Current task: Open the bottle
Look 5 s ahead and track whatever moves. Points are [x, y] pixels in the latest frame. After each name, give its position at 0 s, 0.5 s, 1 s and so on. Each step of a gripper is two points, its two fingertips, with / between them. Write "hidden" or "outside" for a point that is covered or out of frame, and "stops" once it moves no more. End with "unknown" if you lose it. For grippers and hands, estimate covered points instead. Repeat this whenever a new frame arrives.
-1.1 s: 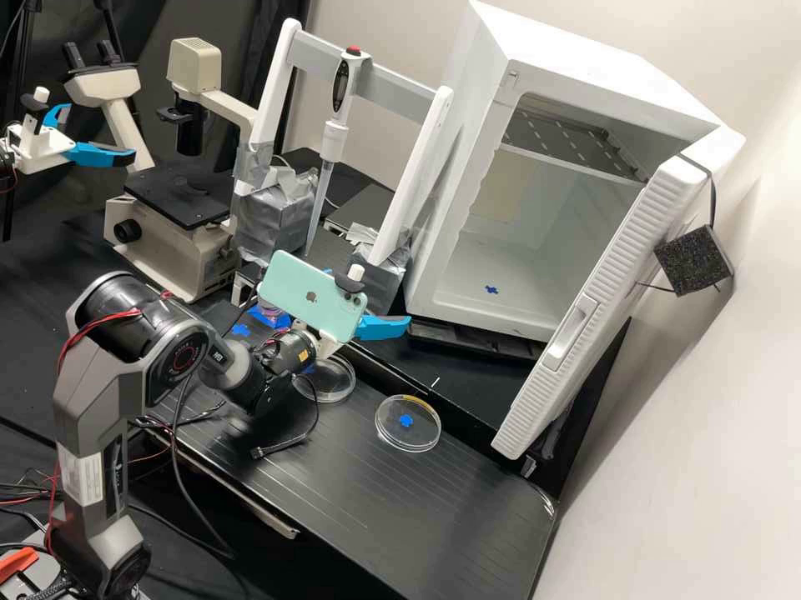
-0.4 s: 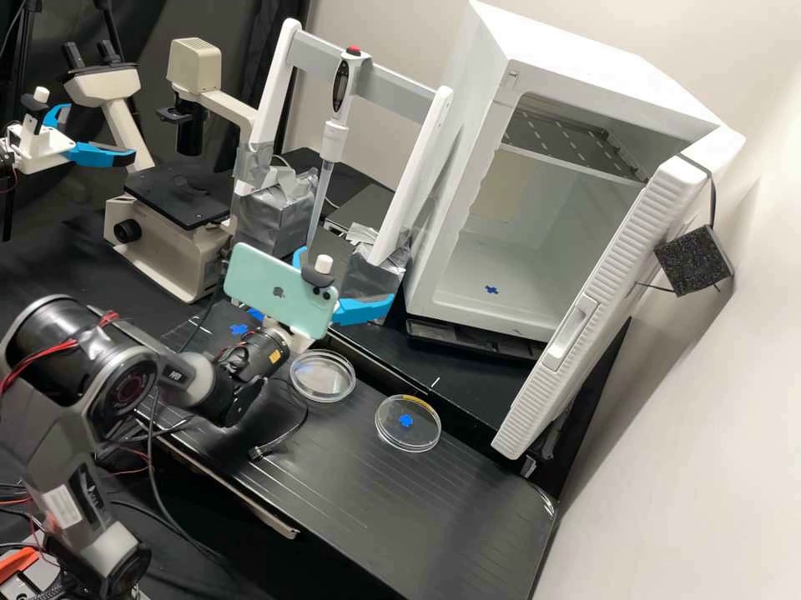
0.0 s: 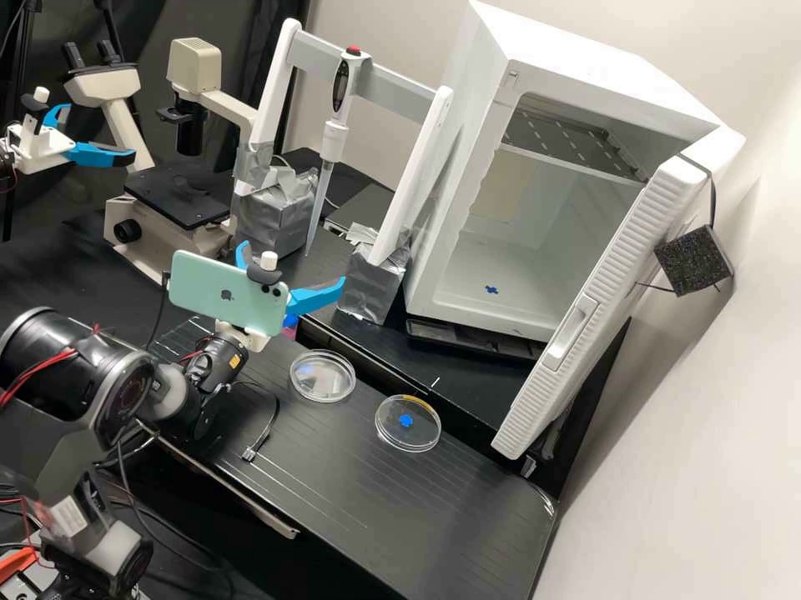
white bottle cap: hidden [270, 289] [270, 289] [270, 289] [270, 289] [271, 289] [272, 288] [273, 286] [277, 279] [271, 281] [250, 299]
robot's right gripper: [348, 284]/[249, 244] [292, 280]/[278, 275] [292, 281]/[279, 277] [286, 278]/[272, 274] [281, 276]/[267, 273] [286, 279]/[273, 276] [289, 280]/[276, 276] [289, 280]/[276, 276] [291, 269]/[277, 265] [287, 275]/[273, 270] [263, 286]/[248, 282]

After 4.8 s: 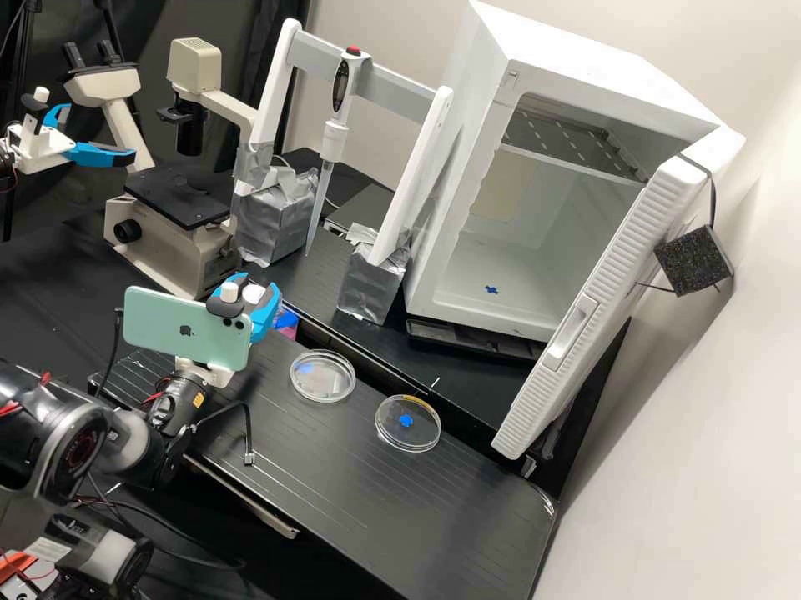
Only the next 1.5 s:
white bottle cap: [254, 295] [244, 305] [240, 312] [245, 315]
robot's right gripper: [271, 287]/[256, 283] [260, 294]/[245, 290] [296, 318]/[189, 295] [303, 320]/[191, 302]

